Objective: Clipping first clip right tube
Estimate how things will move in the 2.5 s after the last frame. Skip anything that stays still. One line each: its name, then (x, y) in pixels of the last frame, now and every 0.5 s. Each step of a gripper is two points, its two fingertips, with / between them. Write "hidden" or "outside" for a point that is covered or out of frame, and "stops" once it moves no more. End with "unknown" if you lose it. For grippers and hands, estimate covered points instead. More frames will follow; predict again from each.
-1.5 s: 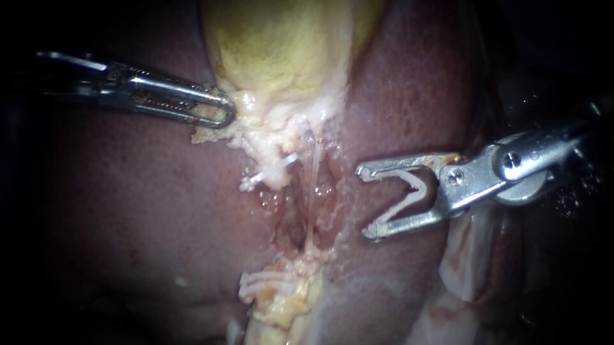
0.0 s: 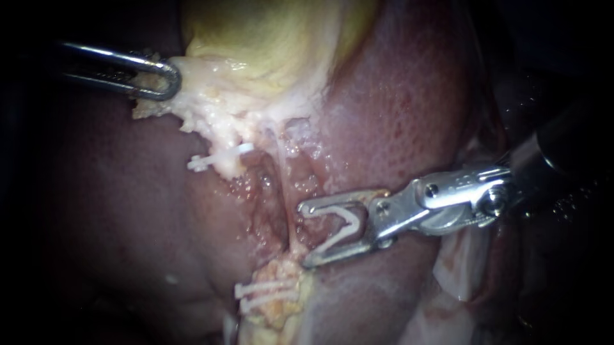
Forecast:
white surgical clip: (336, 231) (318, 234) (301, 236) (293, 256) (285, 264) (285, 261)
right gripper: (299, 209)/(304, 264) (283, 213)/(289, 265) (266, 217)/(274, 267) (257, 236)/(265, 286) (248, 248)/(255, 293) (246, 263)/(248, 274)

